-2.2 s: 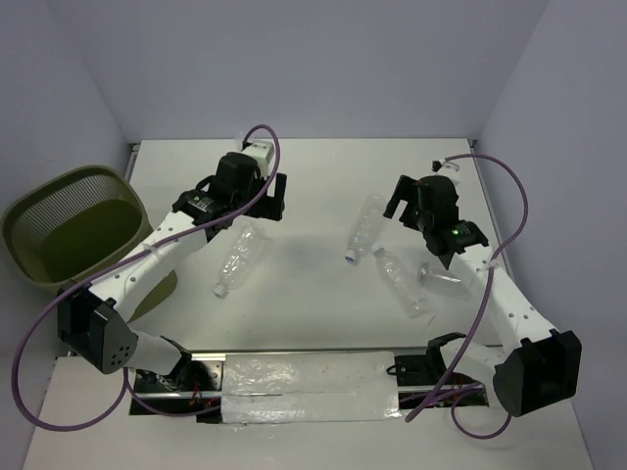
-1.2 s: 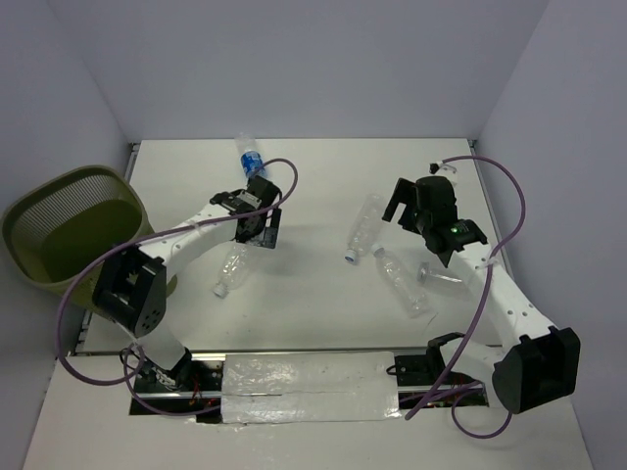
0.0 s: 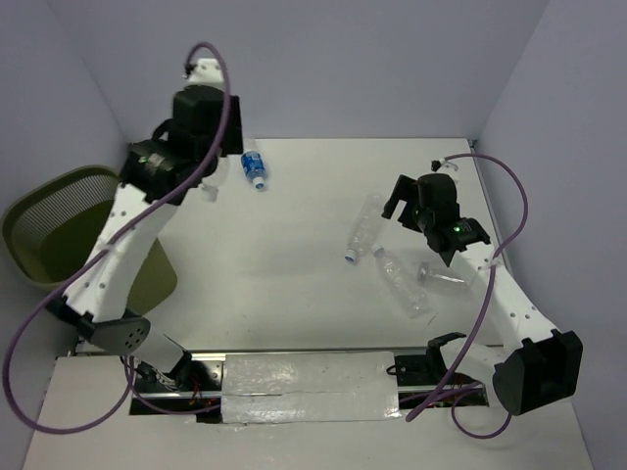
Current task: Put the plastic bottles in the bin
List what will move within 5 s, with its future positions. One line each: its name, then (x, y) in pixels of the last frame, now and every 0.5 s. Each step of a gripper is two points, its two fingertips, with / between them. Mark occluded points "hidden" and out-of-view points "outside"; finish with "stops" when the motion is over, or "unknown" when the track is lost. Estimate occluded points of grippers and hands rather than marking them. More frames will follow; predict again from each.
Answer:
clear plastic bottle: (215, 157) (114, 153) hidden hidden (92, 263) (97, 264) (97, 264) (97, 264) (97, 264) hidden hidden
plastic bottle with blue label: (251, 162) (251, 162) (251, 162) (251, 162) (251, 162) (251, 162) (255, 161) (257, 159) (259, 137) (168, 98) hidden
robot's left gripper: (205, 131)/(234, 131) (57, 148)/(88, 132) (40, 199)/(78, 172) (139, 115)/(181, 102) (228, 148)/(260, 144) (240, 165)/(267, 159) (239, 163)/(264, 154) (242, 163)/(258, 158) (250, 139)/(269, 136) (120, 130)/(150, 120) (63, 204)/(89, 188)
robot's right gripper: (386, 206)/(418, 218) (381, 205)/(412, 217) (380, 206)/(410, 218) (379, 209)/(409, 222) (381, 211)/(411, 225) (381, 214)/(412, 228) (380, 210)/(411, 224) (379, 211)/(409, 224) (378, 210)/(408, 224) (376, 204)/(406, 218) (374, 205)/(404, 218)

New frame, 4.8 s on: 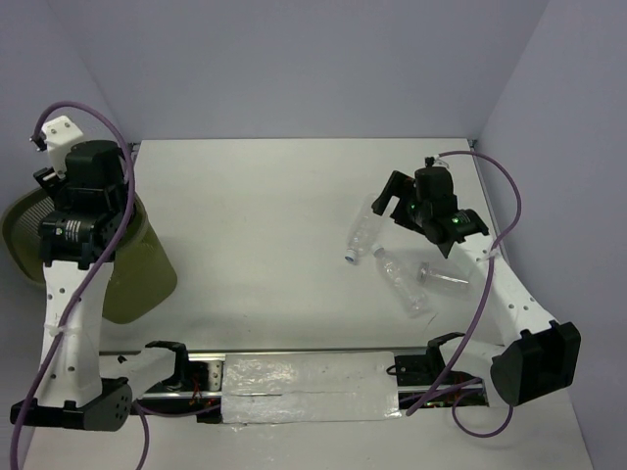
clear bottle with blue-white cap: (365, 228) (365, 228) (365, 228) (365, 228) (365, 228) (364, 228) (352, 225) (328, 211) (310, 213) (310, 217) (299, 206)
robot's left gripper: (68, 196)/(96, 182) (62, 212)/(99, 186) (118, 145)/(162, 129) (211, 158)/(250, 156) (220, 164)/(258, 162) (217, 167)/(255, 165) (225, 172)/(262, 172) (257, 163)/(290, 161) (282, 181)/(310, 172) (294, 194)/(318, 185) (289, 185)/(307, 181)
robot's right gripper: (374, 205)/(404, 218) (375, 209)/(405, 222) (378, 227)/(409, 240) (380, 254)/(412, 265) (369, 229)/(400, 240) (353, 219)/(381, 231) (344, 226)/(362, 233) (302, 210)/(320, 211) (297, 220)/(313, 218) (295, 225)/(312, 223) (292, 212)/(318, 208)

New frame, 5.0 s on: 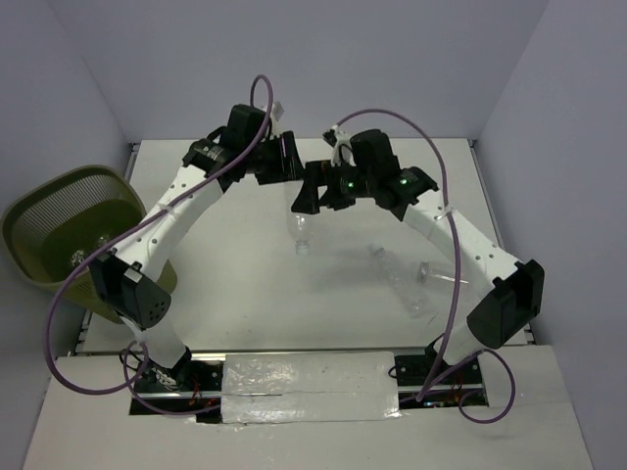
clear bottle with blue-white cap: (298, 206) (206, 145) (74, 137) hidden (117, 257) (107, 255) (104, 255) (103, 255) (98, 258) stops
clear plastic bottle: (402, 282) (402, 282) (402, 282) (402, 282) (402, 282) (398, 281) (392, 280) (378, 265) (340, 203) (328, 214) (311, 206)
robot's left gripper: (286, 179)/(305, 176) (185, 116)/(212, 114) (41, 119)/(74, 104) (44, 177)/(75, 161) (77, 187)/(118, 168) (84, 133)/(129, 112) (118, 141)/(160, 125) (162, 136)/(198, 122) (273, 164)/(297, 152) (297, 179)/(319, 166) (308, 177)/(318, 172)
robot's right gripper: (292, 208)/(318, 203) (338, 170)/(371, 157) (332, 182)/(366, 173) (345, 177)/(382, 175) (396, 249)/(430, 261) (386, 271)/(417, 284) (379, 280)/(405, 289) (363, 258)/(383, 262) (331, 213)/(349, 212) (320, 222)/(337, 220) (313, 225)/(336, 223)

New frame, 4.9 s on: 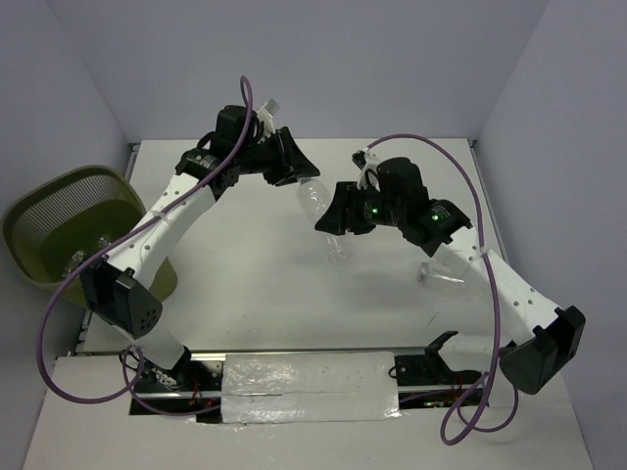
clear plastic bottle: (322, 215) (263, 169) (162, 157) hidden (116, 245) (106, 262) (112, 259) (112, 258) (112, 258) hidden hidden
clear jar with silver lid: (445, 277) (445, 277) (445, 277) (445, 277) (445, 277) (445, 277) (445, 277) (445, 277) (445, 274) (397, 211) (341, 199)
robot's left gripper: (309, 177)/(319, 172) (258, 128)/(272, 125) (125, 116)/(144, 111) (23, 137)/(45, 125) (51, 164)/(69, 154) (75, 148)/(121, 127) (153, 136)/(195, 127) (166, 138)/(206, 130) (170, 141)/(210, 134) (201, 141)/(238, 135) (262, 148)/(286, 139)
robot's right gripper: (316, 225)/(333, 223) (327, 201)/(358, 194) (384, 180)/(425, 184) (374, 187)/(413, 191) (375, 194)/(413, 199) (409, 223)/(441, 243) (433, 254)/(447, 287) (443, 255)/(449, 289) (439, 262)/(443, 290) (410, 221)/(426, 244) (329, 203)/(352, 204)

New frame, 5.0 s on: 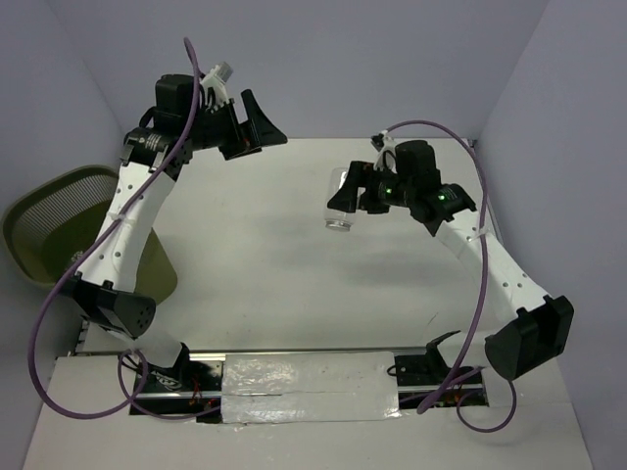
clear jar with silver lid: (341, 199) (333, 207) (331, 209) (330, 211) (328, 211) (282, 175) (205, 135) hidden (106, 240) (96, 252) (91, 257)
robot's left gripper: (262, 148)/(286, 139) (302, 179)/(322, 171) (315, 188)/(335, 181) (320, 197)/(341, 190) (322, 199)/(340, 193) (284, 158)/(310, 157) (134, 104)/(175, 97) (67, 156)/(107, 142) (64, 196)/(104, 171) (108, 129)/(149, 111) (227, 144)/(261, 140)
robot's right gripper: (329, 204)/(352, 204) (320, 214)/(341, 210) (317, 218)/(339, 212) (317, 221)/(338, 215) (317, 219)/(340, 214) (340, 195)/(372, 185) (383, 183)/(422, 186) (377, 184)/(415, 187) (374, 188)/(411, 191) (404, 191)/(440, 204) (409, 198)/(443, 213)

